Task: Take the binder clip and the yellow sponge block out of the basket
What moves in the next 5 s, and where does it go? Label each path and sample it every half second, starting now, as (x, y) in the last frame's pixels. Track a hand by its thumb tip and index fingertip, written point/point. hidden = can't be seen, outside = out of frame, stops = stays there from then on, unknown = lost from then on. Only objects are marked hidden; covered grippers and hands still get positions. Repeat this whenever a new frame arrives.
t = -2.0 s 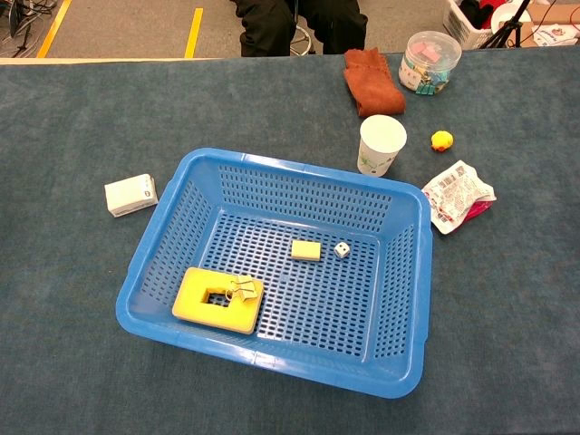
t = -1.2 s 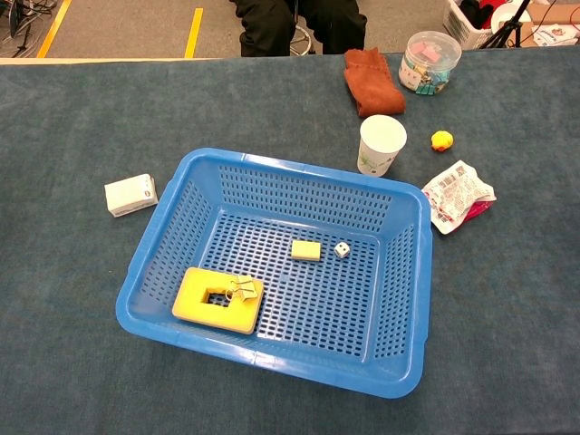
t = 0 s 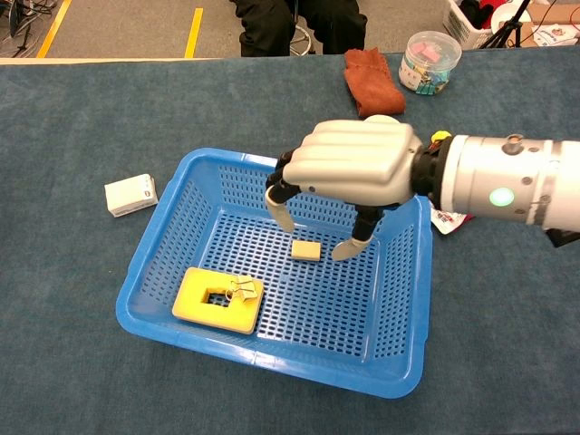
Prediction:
yellow binder clip: (243, 288) (243, 288) (243, 288) (242, 288) (237, 287) (238, 286) (242, 283) (247, 279) (252, 255) (291, 185) (338, 117)
right robot hand: (334, 256)/(290, 229) (295, 292)/(255, 270) (275, 295)/(227, 271) (261, 300)/(218, 275) (251, 295)/(225, 279) (247, 295)/(227, 280) (247, 291)/(240, 281) (251, 288)/(248, 278) (256, 265)/(257, 255) (294, 197)/(302, 187) (337, 129)/(348, 118)

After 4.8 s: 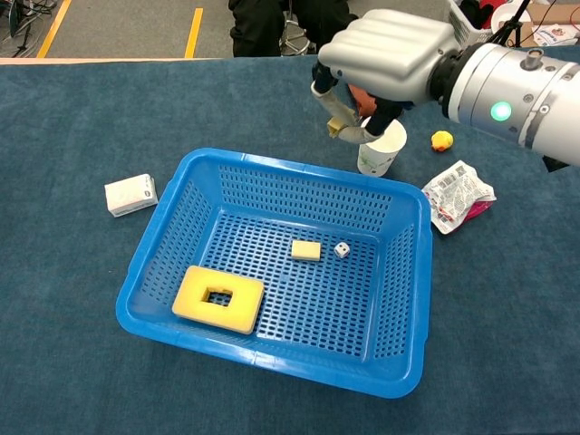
yellow binder clip: (340, 122) (336, 109) (300, 154) hidden hidden hidden hidden hidden hidden hidden hidden
right robot hand: (340, 134)/(352, 122) (333, 121)/(342, 112) (351, 120)/(293, 44) (360, 123)/(298, 53) (333, 213)/(298, 182) (313, 256)/(241, 210) (320, 268)/(248, 218) (327, 277)/(255, 226) (330, 286)/(260, 235) (317, 299)/(249, 255) (313, 279)/(273, 256)

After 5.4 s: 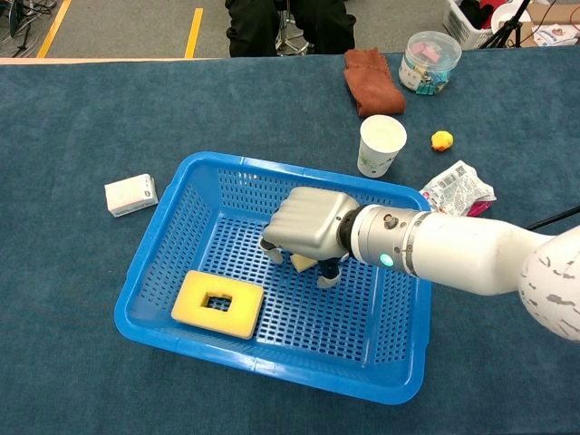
small pale yellow block: (306, 258) (306, 258) (306, 258) (299, 272) (285, 294) stops
blue plastic basket: (278, 275) (278, 275) (278, 275) (276, 284) (271, 298) stops
yellow sponge with rectangular hole: (217, 304) (217, 304) (217, 304) (214, 312) (208, 325) stops
right robot hand: (319, 285)/(281, 261) (335, 275)/(299, 251) (350, 276)/(310, 250) (344, 293)/(304, 267) (325, 313)/(281, 285) (316, 294)/(277, 274) (311, 296)/(277, 280) (306, 298)/(273, 283) (301, 297)/(273, 285) stops

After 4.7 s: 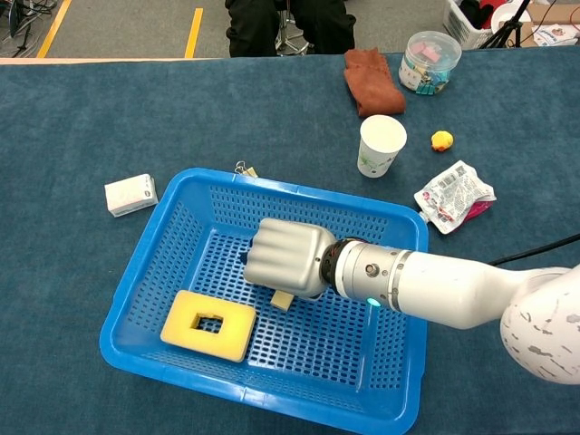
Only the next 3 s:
small pale yellow block: (285, 294) (285, 293) (276, 278) (299, 189) (343, 151) (367, 167) (381, 177)
right robot hand: (298, 295)/(276, 285) (297, 293)/(278, 285) (288, 277)/(272, 267) (313, 190)/(297, 176) (356, 151)/(341, 132) (394, 110)/(352, 57) outside

